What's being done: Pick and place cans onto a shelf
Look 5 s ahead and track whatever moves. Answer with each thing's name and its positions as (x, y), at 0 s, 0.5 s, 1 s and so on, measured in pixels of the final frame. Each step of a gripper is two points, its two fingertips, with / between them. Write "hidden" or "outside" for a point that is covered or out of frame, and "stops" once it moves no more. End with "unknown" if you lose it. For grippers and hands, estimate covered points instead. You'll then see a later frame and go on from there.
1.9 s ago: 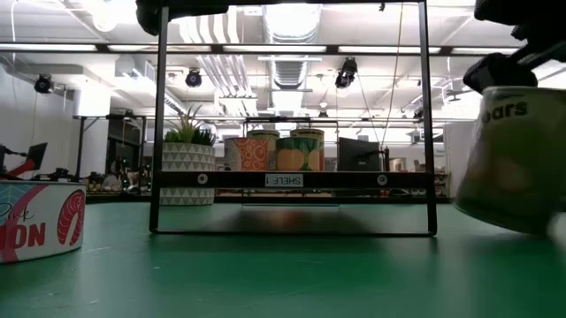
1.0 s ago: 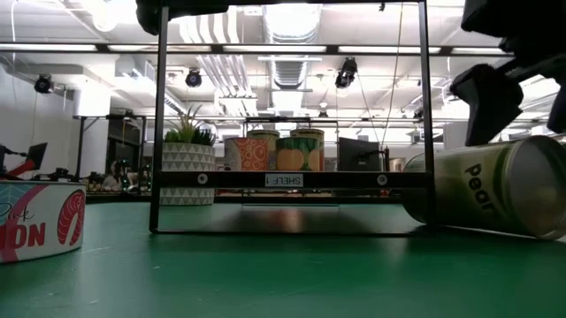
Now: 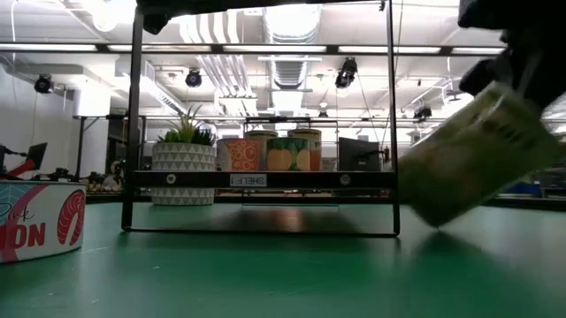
green pears can: (478, 155) hidden hidden hidden hidden hidden hidden hidden (564, 170) (559, 169) (555, 169)
black metal shelf: (262, 147) (262, 147) (262, 147) (262, 147) (278, 146) (291, 146) stops
robot's left gripper: (226, 4)/(226, 4) (226, 4)/(226, 4) outside outside (132, 72)/(132, 72) (157, 61)/(157, 61) (165, 60)/(165, 60) (166, 60)/(166, 60) (177, 44)/(177, 44) outside outside
robot's right gripper: (523, 115)/(521, 116) (496, 103)/(496, 103) (551, 55)/(551, 55) outside outside outside outside outside outside outside outside

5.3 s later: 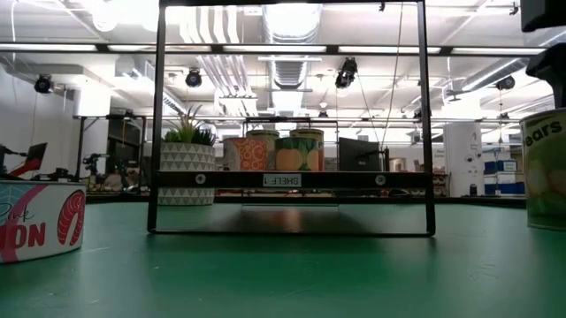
green pears can: (552, 169) (548, 163) (524, 134) (458, 93) (358, 100) (311, 107) (300, 112) (290, 117) (287, 118) (277, 119) (249, 120)
black metal shelf: (291, 146) (291, 146) (291, 146) (291, 146) (291, 146) (287, 146) (279, 145) (272, 145) stops
robot's left gripper: outside outside outside outside outside outside outside outside (278, 53)/(278, 53) (272, 87)/(272, 87) (236, 93)/(236, 93)
robot's right gripper: outside outside/(564, 128) outside/(545, 97) (469, 46)/(455, 68) (357, 52)/(349, 74) (315, 77)/(306, 101) (332, 33)/(319, 67) outside outside outside outside

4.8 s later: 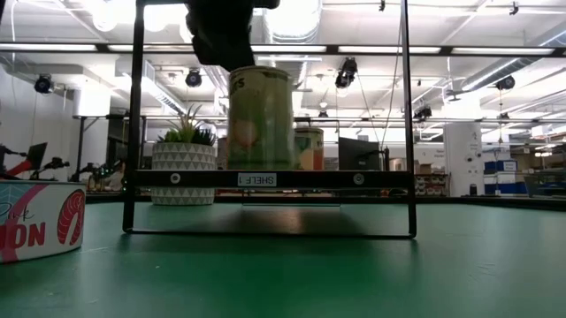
green pears can: (261, 121) (232, 118) (219, 116) stops
robot's left gripper: (253, 91)/(253, 91) (221, 93)/(221, 93) (217, 74)/(217, 74) (218, 43)/(218, 43) outside outside outside outside outside outside outside

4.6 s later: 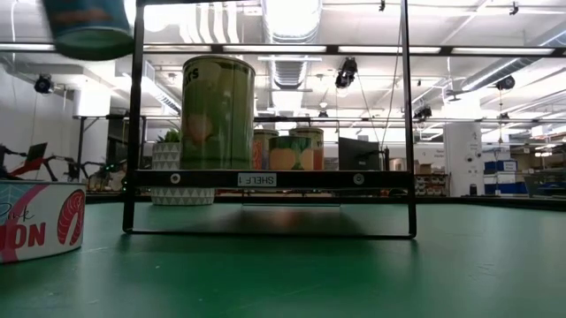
green pears can: (218, 115) (218, 115) (218, 115) (218, 115) (218, 115) (218, 115) (218, 115) (217, 115) (205, 111) stops
blue cherries can: (87, 13) hidden hidden (327, 64) (326, 96) (320, 106) (317, 111) (314, 116) (309, 112) stops
black metal shelf: (271, 145) (271, 145) (271, 145) (271, 145) (271, 145) (271, 145) (271, 145) (269, 145) (257, 143) stops
robot's left gripper: outside outside outside (317, 43)/(317, 26) (324, 78)/(323, 61) (318, 86)/(319, 64) (318, 100)/(320, 80) (326, 86)/(327, 57) outside outside (181, 3)/outside
robot's right gripper: outside outside outside outside outside outside outside outside outside outside (320, 39)/(321, 56)

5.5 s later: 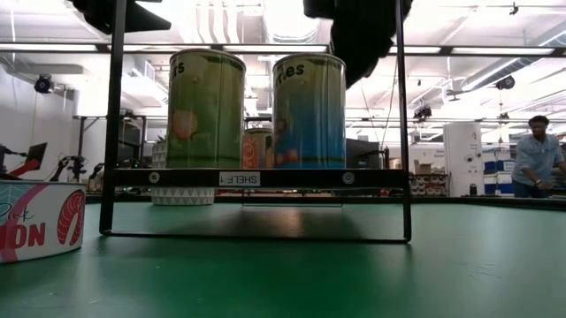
blue cherries can: (309, 112) (304, 109) (299, 106) (299, 106) (299, 106) (293, 105) (285, 104) stops
robot's left gripper: (169, 23)/outside (177, 17)/outside (183, 22)/outside (184, 27)/(180, 9) (184, 26)/(180, 9) (185, 26)/(180, 10) (185, 26)/(180, 9) (183, 30)/(179, 12) (177, 47)/(175, 32) (140, 71)/(134, 53) (39, 47)/(39, 11)
robot's right gripper: (322, 103)/(322, 103) (310, 87)/(310, 87) (315, 72)/(315, 72) (363, 78)/(363, 78) (348, 78)/(348, 78) (339, 72)/(339, 73) (346, 60)/(346, 61) (341, 70)/(340, 71) (302, 62)/(302, 62) (337, 43)/(337, 43) outside

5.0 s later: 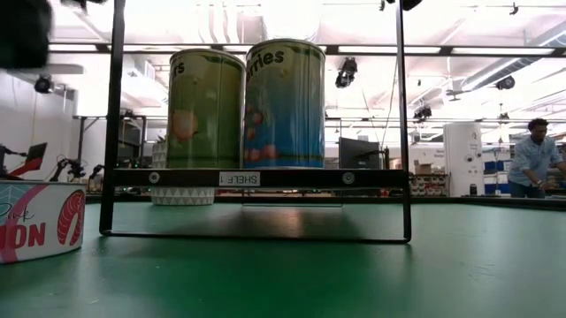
robot's left gripper: (39, 47)/(39, 11) outside outside outside (79, 2)/(79, 2) (141, 27)/(141, 27) (155, 22)/(155, 22) (157, 22)/(157, 22) (164, 24)/(164, 24) stops
robot's right gripper: outside (392, 10)/(392, 10) (439, 51)/(439, 51) outside outside outside outside outside outside outside outside

